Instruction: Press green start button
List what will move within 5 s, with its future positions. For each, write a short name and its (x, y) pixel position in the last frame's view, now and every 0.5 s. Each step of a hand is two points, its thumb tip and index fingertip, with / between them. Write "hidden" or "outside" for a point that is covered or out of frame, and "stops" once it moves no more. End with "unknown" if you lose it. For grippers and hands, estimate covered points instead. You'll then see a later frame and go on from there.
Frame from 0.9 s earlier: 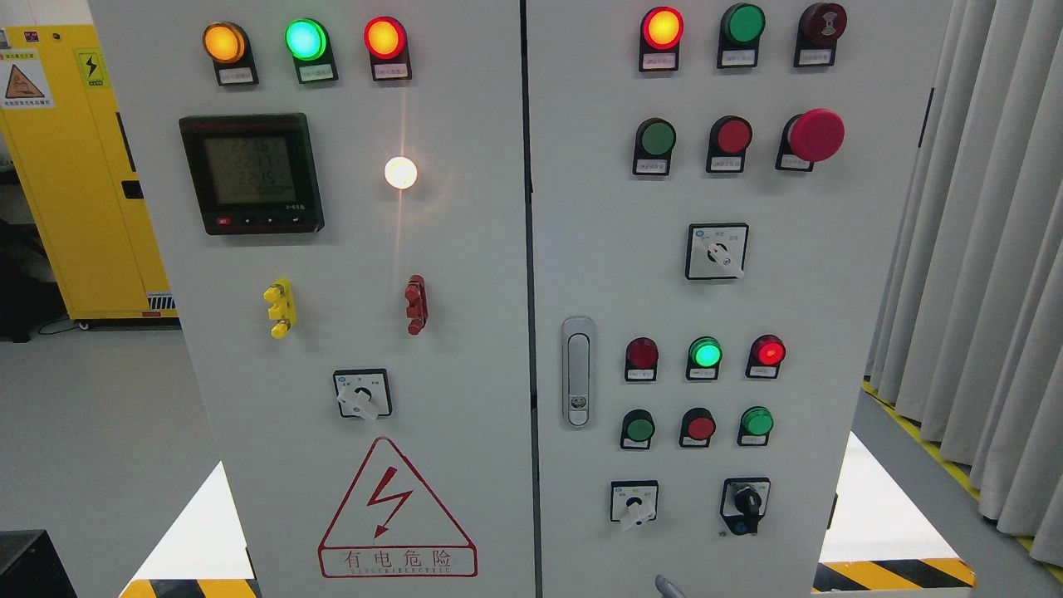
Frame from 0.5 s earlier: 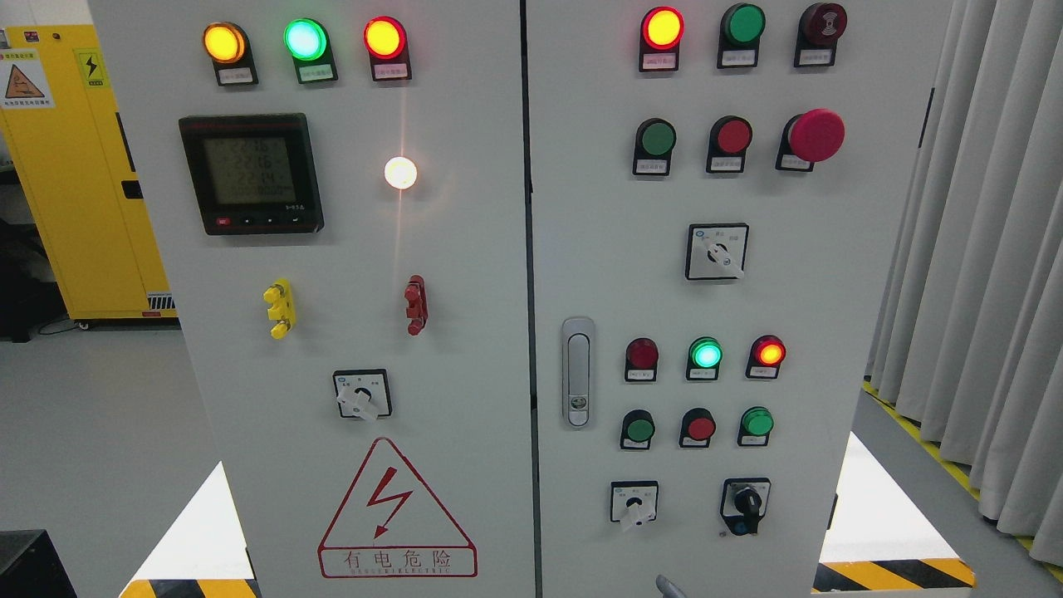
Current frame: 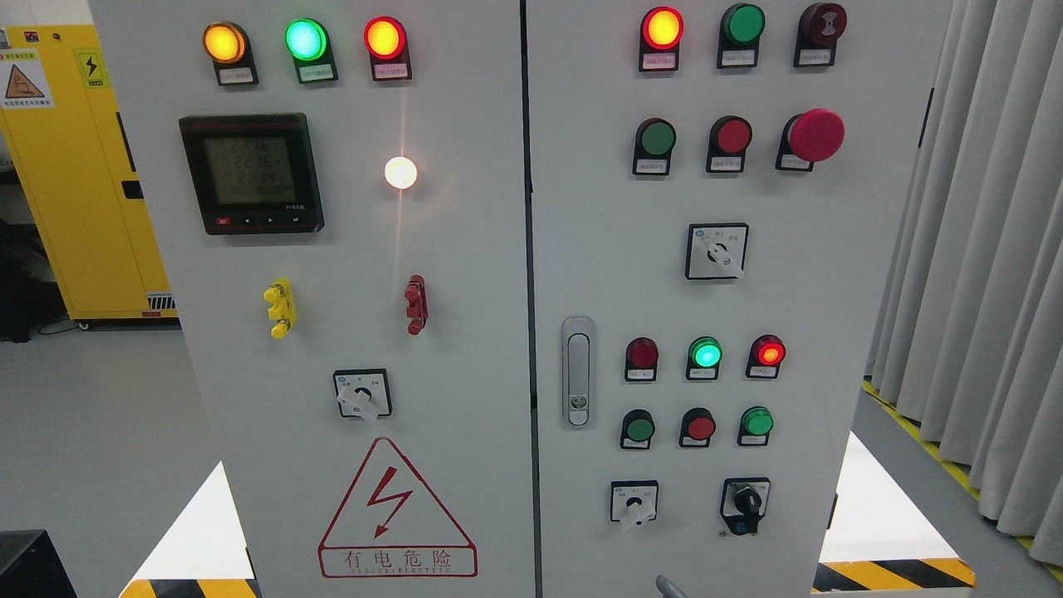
right robot hand: (668, 596)/(659, 580) (663, 596)/(654, 578) (659, 596)/(649, 577) (661, 596)/(654, 567) (668, 596)/(664, 539) (672, 589)/(673, 506) (678, 558)/(673, 473) (676, 536)/(665, 454) (665, 525)/(651, 445) (659, 518)/(644, 438) (655, 516)/(641, 437)

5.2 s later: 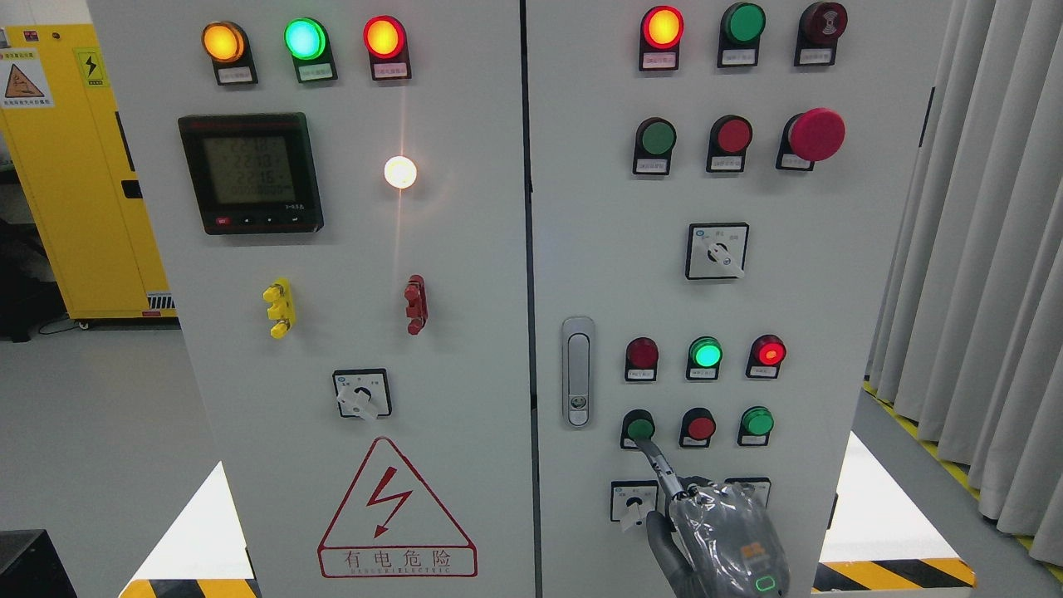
right robot hand: (653, 515)/(640, 437) (654, 513)/(640, 436) (654, 508)/(641, 433) (654, 503)/(644, 430) (652, 502)/(642, 429) (649, 506)/(639, 433) (650, 507)/(640, 434) (659, 510)/(648, 440) (673, 518)/(657, 454) (661, 541)/(658, 465) (629, 576)/(653, 474)

